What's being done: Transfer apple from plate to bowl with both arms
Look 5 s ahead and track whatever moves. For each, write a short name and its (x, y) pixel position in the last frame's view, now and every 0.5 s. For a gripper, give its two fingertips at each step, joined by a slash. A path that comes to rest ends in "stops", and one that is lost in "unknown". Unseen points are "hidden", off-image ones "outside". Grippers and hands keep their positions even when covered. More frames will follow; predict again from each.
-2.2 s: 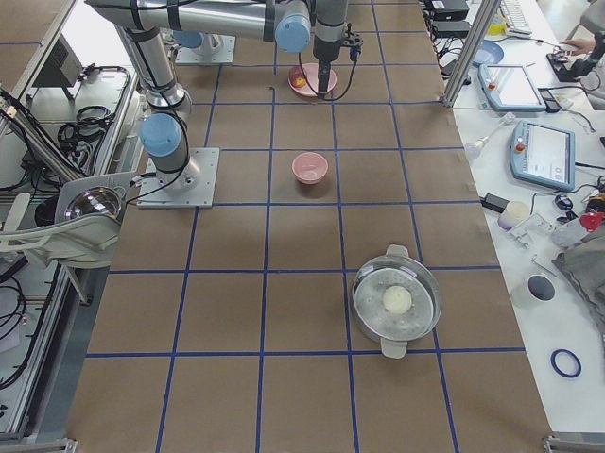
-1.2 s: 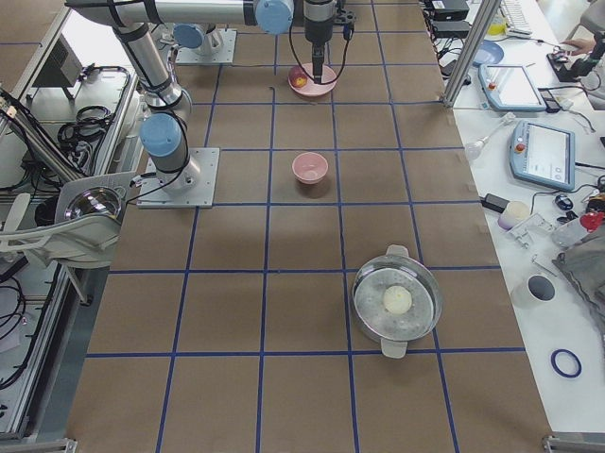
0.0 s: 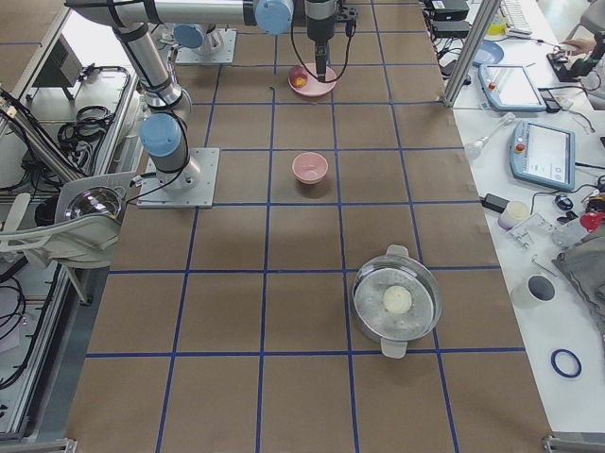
red-yellow apple: (299, 77) (299, 77) (299, 77) (299, 77) (299, 77) (299, 77) (299, 77) (299, 77) (305, 72) (315, 63) (322, 57)
robot's left gripper: outside outside outside outside (310, 10)/(316, 22) (302, 51)/(308, 63) (297, 66)/(301, 78) (297, 70)/(300, 80) (309, 61)/(312, 71) (317, 53)/(322, 61) (319, 50)/(325, 59)
robot's right gripper: (324, 62)/(323, 81) (327, 63)/(327, 81) (329, 63)/(328, 82) (330, 64)/(329, 83) (330, 63)/(330, 82) (332, 72)/(332, 91) (339, 121)/(342, 141) (325, 156)/(329, 178) (312, 165)/(315, 187) (308, 172)/(310, 190) (309, 175)/(309, 179)

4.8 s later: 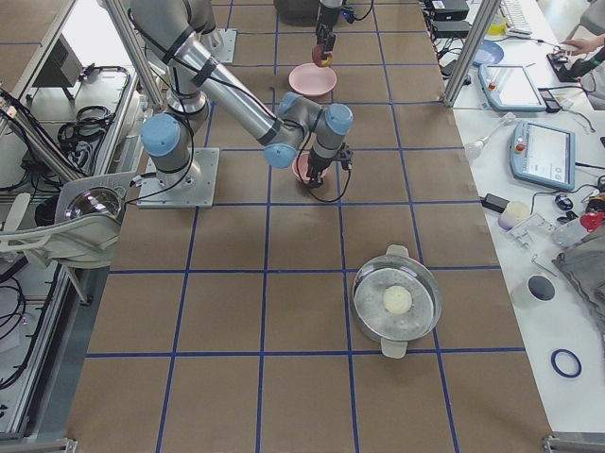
red-yellow apple: (322, 57) (321, 57) (320, 57) (320, 57) hidden hidden (311, 107) (310, 112) stops
small pink bowl: (310, 168) (309, 149) (309, 130) (308, 111) (309, 114) stops
robot's left gripper: (319, 50)/(325, 58) (319, 51)/(325, 59) (317, 52)/(324, 60) (315, 54)/(323, 62) (310, 61)/(319, 69) (306, 80)/(317, 86) (306, 102)/(318, 107) (303, 103)/(319, 111) (314, 85)/(329, 93) (311, 36)/(323, 43) (312, 2)/(314, 11)
robot's right gripper: (309, 176)/(310, 186) (312, 158)/(312, 159) (307, 127)/(307, 128) (303, 122)/(303, 123) (313, 121)/(314, 131) (337, 117)/(335, 138) (340, 109)/(338, 131) (340, 105)/(338, 126) (339, 99)/(337, 119) (336, 81)/(335, 101) (332, 70)/(334, 88)

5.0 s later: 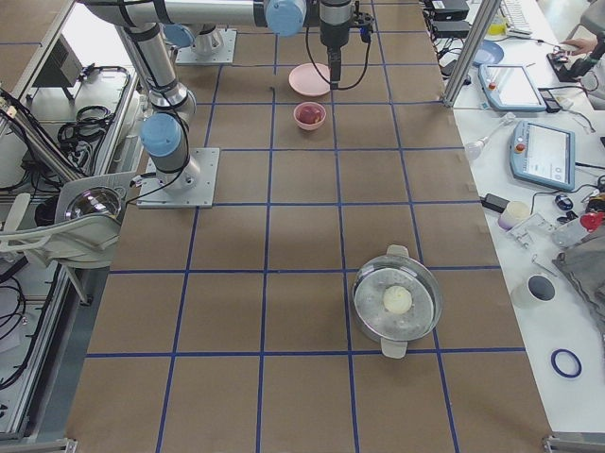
robot's left gripper: (311, 3)/(314, 13) outside outside stops

